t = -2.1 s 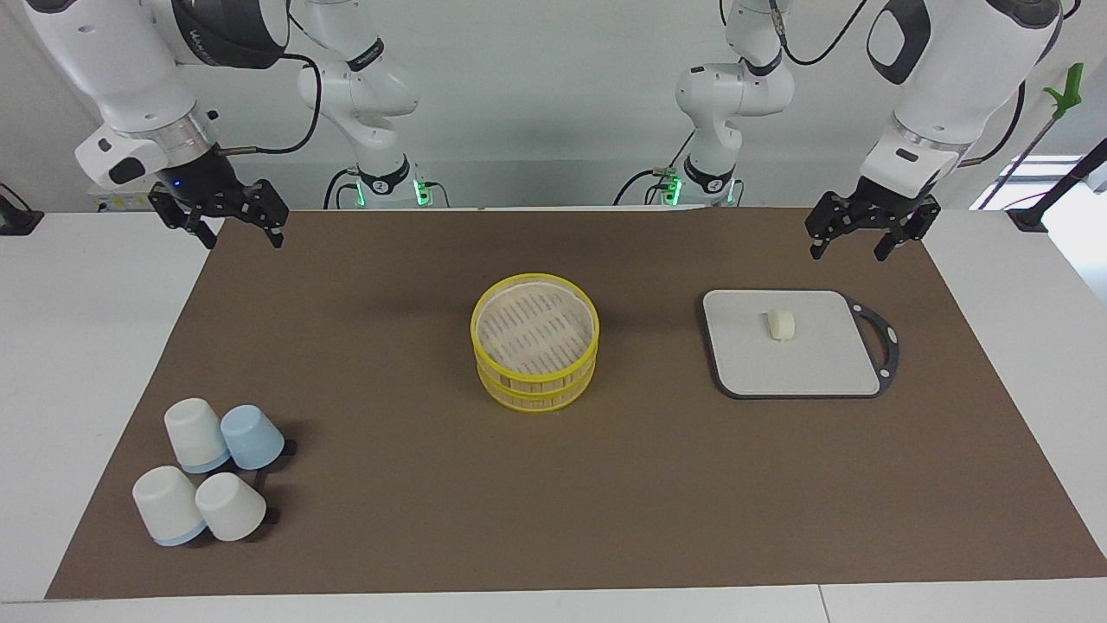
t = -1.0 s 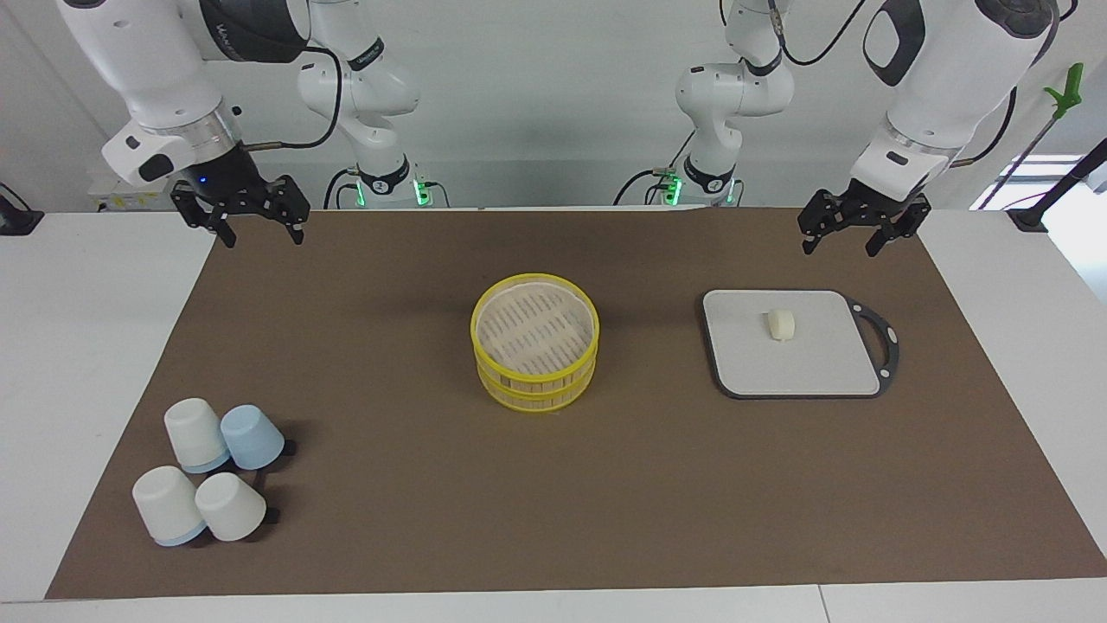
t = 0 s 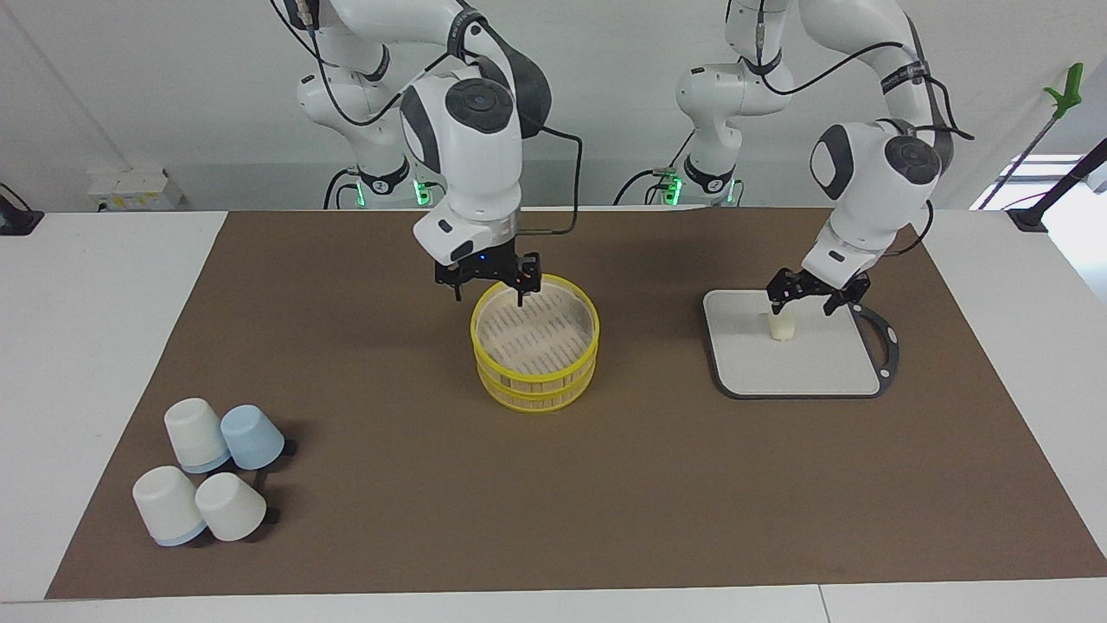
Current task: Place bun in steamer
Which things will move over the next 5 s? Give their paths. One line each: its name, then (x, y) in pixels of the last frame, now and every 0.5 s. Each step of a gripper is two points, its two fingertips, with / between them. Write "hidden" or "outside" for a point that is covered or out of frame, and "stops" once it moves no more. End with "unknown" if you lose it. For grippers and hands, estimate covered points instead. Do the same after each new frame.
yellow-rimmed bamboo steamer lid: (534, 332) (534, 332) (534, 332) (534, 332) (534, 332) (534, 330) (531, 314) (423, 333) (305, 362) (232, 377) (227, 385)
small white bun: (782, 324) (782, 324) (782, 324) (782, 324) (782, 324) (782, 324) (783, 327) (785, 318) (722, 312) (602, 317) (552, 343)
robot's left gripper: (778, 312)/(826, 312) (766, 317)/(812, 318) (762, 320)/(806, 320) (760, 325)/(803, 325) (759, 327)/(801, 327) (761, 327)/(793, 327) (770, 329)/(786, 329) (788, 321)/(805, 320) (706, 307)/(725, 303) (587, 320)/(606, 314) (535, 355)/(559, 348)
robot's right gripper: (459, 298)/(515, 303) (517, 318)/(569, 326) (555, 324)/(608, 328) (553, 333)/(602, 337) (562, 328)/(606, 331) (589, 328)/(597, 329) (593, 322)/(598, 322) (492, 335)/(497, 336) (379, 367)/(385, 368) (309, 376)/(315, 377) (299, 383)/(305, 384)

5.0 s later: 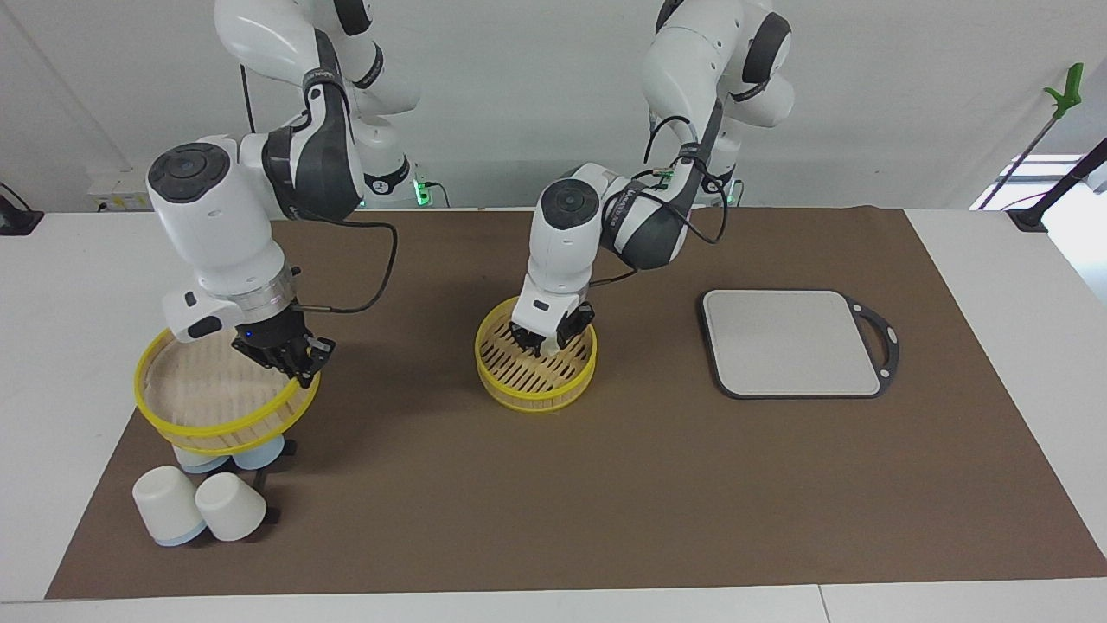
yellow-rimmed bamboo steamer lid: (227, 386) (220, 381) (221, 381) (238, 380) (404, 329) (477, 321) (503, 339) (526, 338) (536, 331) stops
robot's left gripper: (534, 354)/(557, 348) (530, 349)/(557, 341) (548, 345)/(590, 330) (627, 333)/(675, 314) (764, 300)/(817, 287) (784, 242)/(841, 239) (791, 227)/(848, 227) (799, 233)/(856, 233) stops
robot's right gripper: (300, 382)/(306, 383) (294, 376)/(301, 377) (295, 376)/(301, 377) (328, 375)/(334, 376) (467, 342)/(472, 344) (533, 341)/(537, 343) (555, 365)/(560, 367) (578, 363)/(583, 365) (591, 357)/(596, 359) stops

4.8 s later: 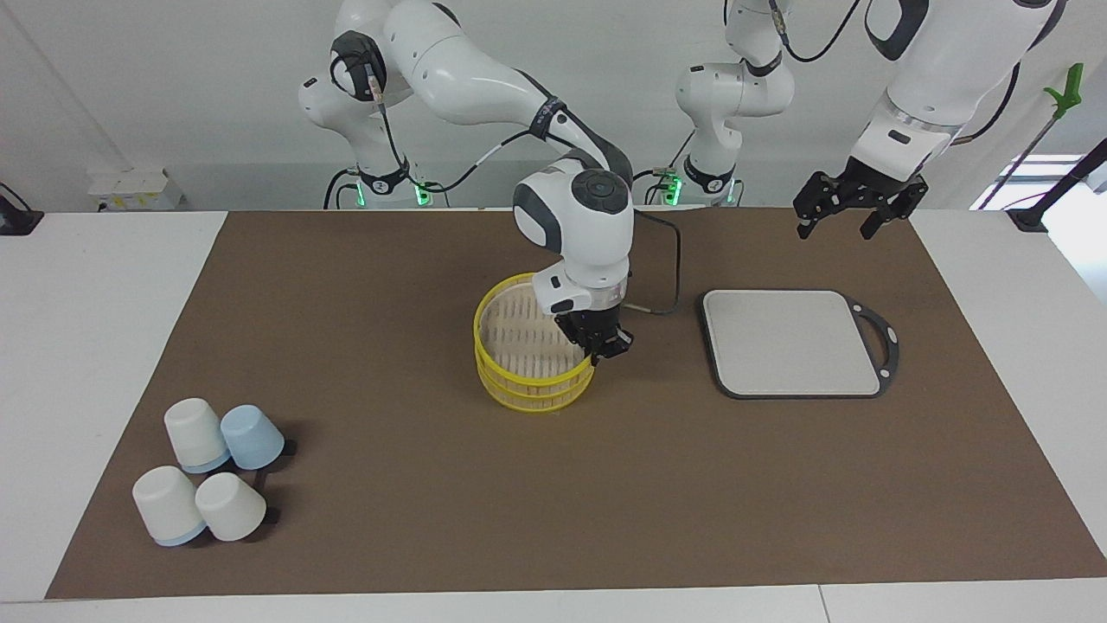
robot's right gripper: (589, 362)/(594, 364) (588, 362)/(593, 364) (590, 358)/(594, 359) (584, 360)/(588, 361) (588, 358)/(592, 360) (586, 358)/(590, 360) (588, 358)/(593, 360) (586, 356)/(591, 358) (574, 350)/(602, 360) (428, 333)/(488, 341) (170, 299)/(240, 299)

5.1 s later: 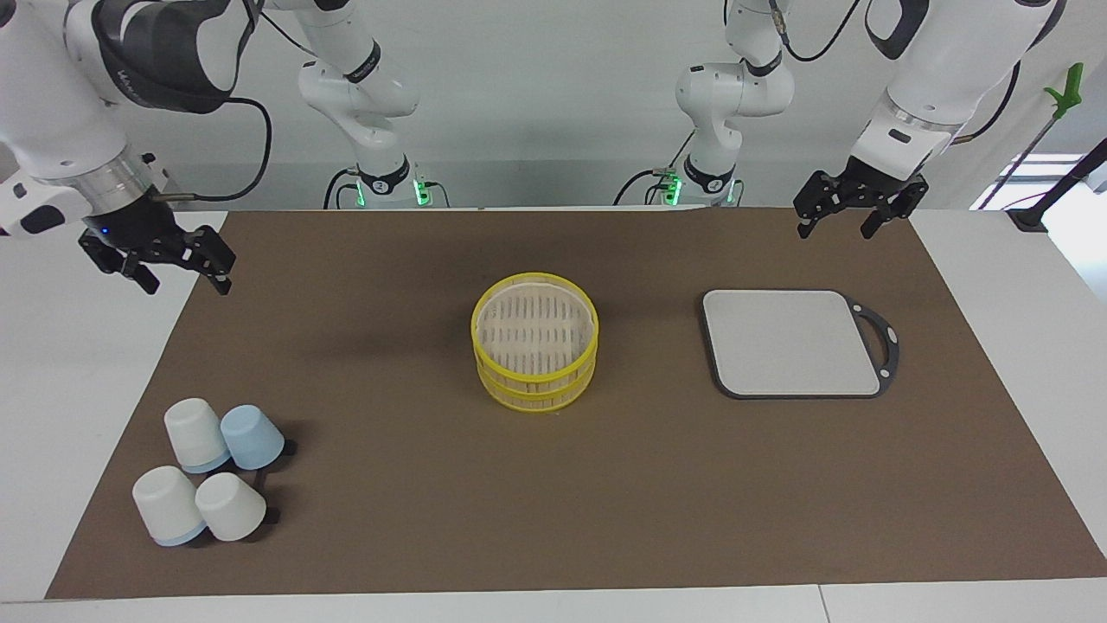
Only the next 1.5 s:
robot's right gripper: (157, 291)/(225, 292) (178, 289)/(240, 289) (224, 285)/(286, 284) (208, 284)/(273, 286)

